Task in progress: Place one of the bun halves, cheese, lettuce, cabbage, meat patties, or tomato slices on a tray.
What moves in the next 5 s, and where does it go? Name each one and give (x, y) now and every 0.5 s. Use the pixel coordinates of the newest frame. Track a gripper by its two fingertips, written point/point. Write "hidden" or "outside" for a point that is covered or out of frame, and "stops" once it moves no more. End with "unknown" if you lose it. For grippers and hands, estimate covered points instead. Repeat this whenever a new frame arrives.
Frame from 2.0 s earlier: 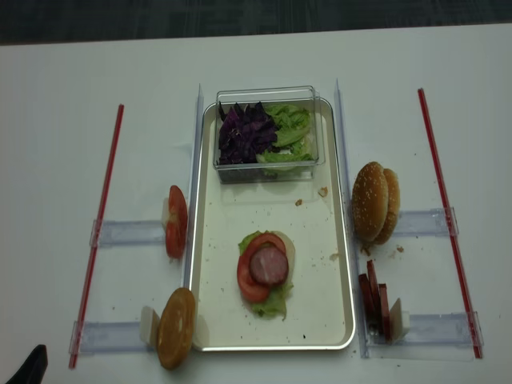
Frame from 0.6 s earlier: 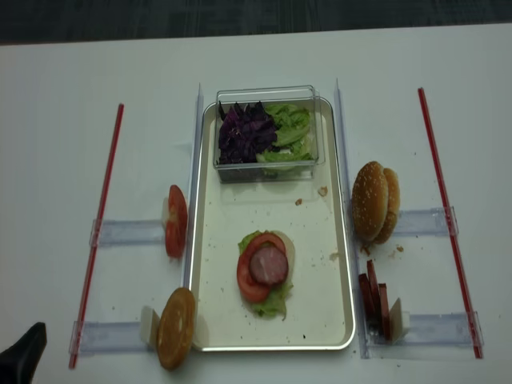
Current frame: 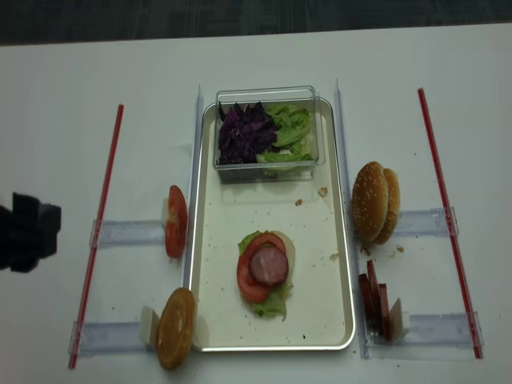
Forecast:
black robot gripper: (58, 208)/(16, 194) (83, 148)/(32, 146) (111, 107)/(67, 104) (137, 122)/(99, 120) (145, 130)/(108, 126) (174, 120)/(137, 111) (219, 122)/(185, 107) (243, 126)/(211, 110) (254, 130)/(223, 114) (256, 135)/(225, 119) (258, 140)/(227, 124)

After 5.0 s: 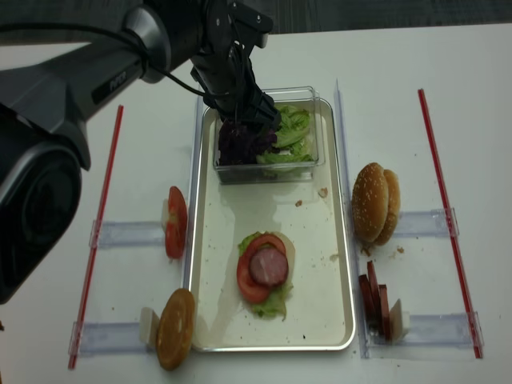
black robot gripper: (258, 140)/(227, 124) (259, 143)/(229, 128) (259, 150)/(230, 134) (259, 149)/(230, 134) (257, 150)/(232, 137) (254, 149)/(235, 138) (250, 146)/(240, 140) (249, 144)/(243, 140) (249, 140)/(244, 137) (250, 135)/(244, 132) (251, 128)/(245, 125)

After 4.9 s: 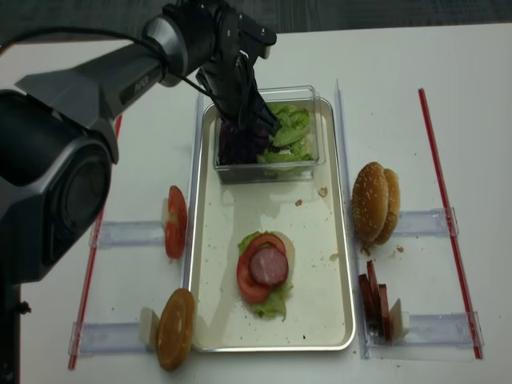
purple cabbage strips: (245, 134) (244, 115) (243, 96) (243, 95) (244, 94) (244, 94) (250, 92) (251, 89) (257, 97) (262, 123) (262, 157)
black robot gripper: (250, 131)/(245, 128) (251, 111)/(246, 108) (252, 89)/(246, 86) (252, 89)/(246, 86) (252, 88)/(246, 85) (252, 88)/(246, 85) (257, 86)/(252, 83) (258, 81)/(253, 78) (265, 90)/(259, 86) (274, 114)/(267, 110) (272, 147)/(266, 143)

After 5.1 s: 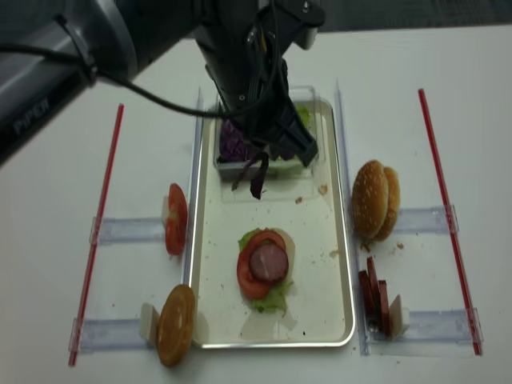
purple cabbage strips: (261, 166) (249, 219) (246, 230) (248, 241) (250, 252) (251, 258) (253, 259) stops
black robot gripper: (271, 156)/(265, 152) (260, 211)/(254, 207) (258, 224)/(252, 220) (262, 236)/(255, 232) (265, 248)/(259, 244) (267, 255)/(261, 251) (268, 258)/(262, 254) (270, 262)/(263, 258) (271, 265)/(265, 261) (270, 267)/(262, 261) (270, 268)/(259, 259)

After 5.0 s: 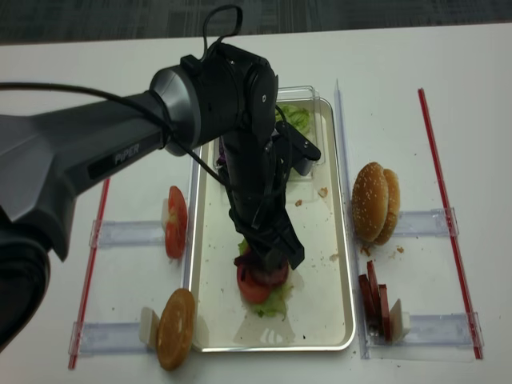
black robot gripper: (270, 268)/(258, 259) (272, 271)/(253, 255) (276, 276)/(247, 250) (283, 267)/(250, 241) (289, 250)/(254, 222) (293, 230)/(258, 201) (294, 226)/(259, 197) (281, 214)/(246, 187) (250, 184)/(214, 160) (214, 153)/(176, 131) (178, 137)/(139, 120)

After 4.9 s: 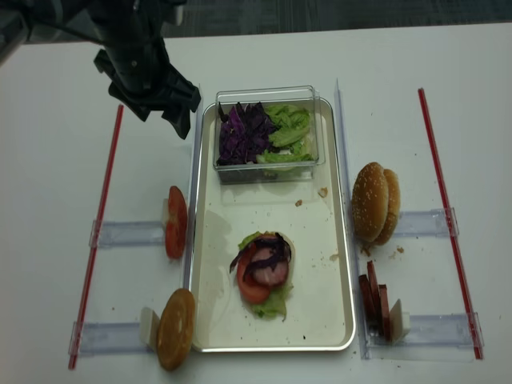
black robot gripper: (183, 138)/(144, 121) (152, 127)/(111, 116) (142, 125)/(100, 116) (132, 123)/(89, 115) (118, 117)/(74, 111) (109, 141)/(62, 135) (90, 170)/(38, 163) (60, 216)/(18, 185) (54, 292)/(7, 287) (66, 331)/(7, 319) (68, 344)/(3, 327)

